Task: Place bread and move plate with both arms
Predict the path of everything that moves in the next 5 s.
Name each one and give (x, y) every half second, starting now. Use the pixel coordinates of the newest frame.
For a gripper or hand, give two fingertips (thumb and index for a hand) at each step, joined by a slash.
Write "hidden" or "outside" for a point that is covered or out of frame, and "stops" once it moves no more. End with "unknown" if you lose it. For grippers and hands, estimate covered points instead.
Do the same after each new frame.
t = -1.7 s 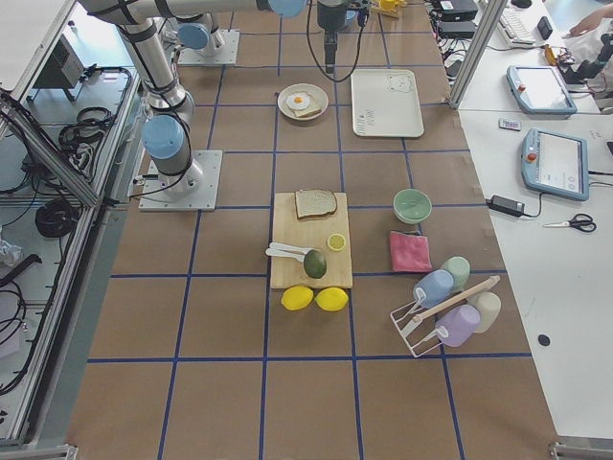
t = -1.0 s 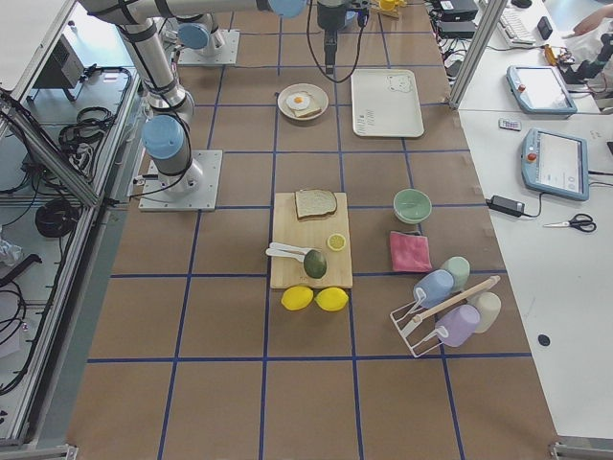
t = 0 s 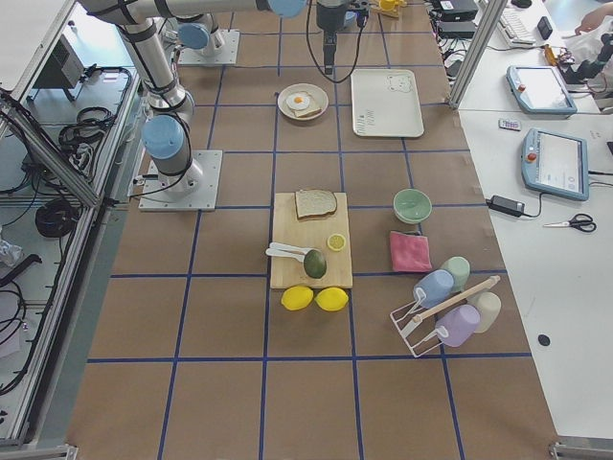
human hand: (582, 32)/(575, 31) (580, 32)/(573, 33) (584, 27)/(578, 25) (586, 25)/(579, 22) (581, 29)/(571, 29) (575, 33)/(563, 37) (579, 31)/(568, 33) (583, 29)/(574, 29) (586, 27)/(578, 25) stops
robot's right gripper: (330, 56)/(329, 75) (329, 56)/(328, 75) (329, 57)/(328, 75) (326, 58)/(325, 77) (325, 60)/(323, 79) (322, 61)/(320, 80) (320, 66)/(319, 84) (318, 75)/(317, 93) (322, 108)/(320, 126) (322, 149)/(320, 165) (323, 173)/(321, 185)

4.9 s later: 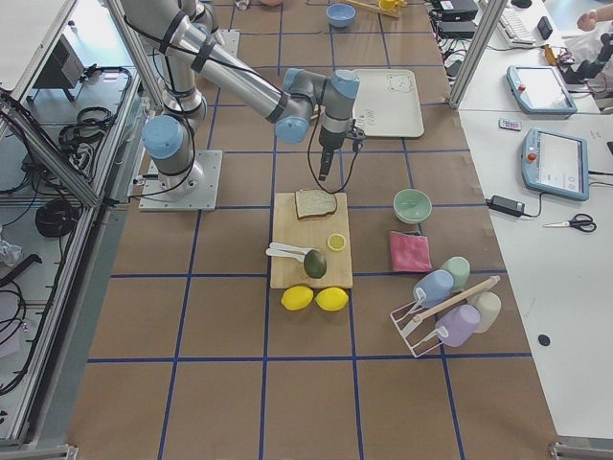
plain bread slice: (315, 203) (315, 203) (315, 203) (315, 203) (316, 204) (317, 198) (322, 170) (320, 138) (312, 101) (307, 95) (304, 94)
robot's right gripper: (323, 168)/(321, 182) (322, 183)/(320, 193) (320, 189)/(318, 197) (319, 190)/(318, 197) (319, 194)/(319, 194) (320, 189)/(320, 190) (326, 161)/(326, 161) (327, 115)/(327, 116) (319, 86)/(318, 87) (315, 83)/(314, 83) (309, 84)/(309, 84)

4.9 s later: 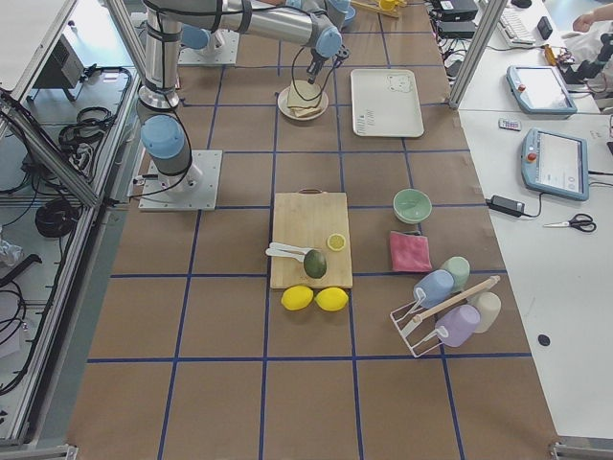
human hand: (582, 30)/(574, 29) (580, 31)/(570, 32) (578, 32)/(566, 35) stops
robot's left gripper: outside outside outside outside outside outside/(330, 4) (318, 29)/(323, 40) (305, 57)/(309, 67) (300, 71)/(303, 81) (300, 81)/(302, 89) (299, 87)/(300, 91)
robot's right gripper: (310, 84)/(310, 84) (309, 84)/(309, 84) (311, 81)/(305, 88) (321, 68)/(314, 83) (332, 64)/(328, 82) (334, 65)/(331, 83) (331, 65)/(332, 83) (328, 58)/(332, 77) stops

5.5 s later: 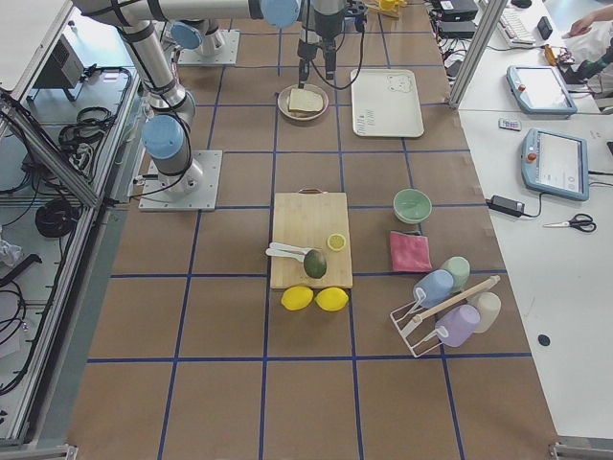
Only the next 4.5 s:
plain bread slice: (306, 100) (311, 95) (335, 89) (362, 82) (381, 80) (385, 86) (389, 93) stops
round cream plate with egg toast: (303, 102) (308, 96) (331, 90) (358, 84) (376, 82) (381, 89) (385, 96) stops
robot's left gripper: (300, 88)/(301, 89) (304, 82)/(305, 82) (317, 75)/(317, 75) (348, 67)/(348, 67) (372, 71)/(372, 72) (374, 80)/(375, 80) (375, 80)/(375, 81) (369, 54)/(375, 57) (347, 18)/(353, 25) outside/(328, 5)

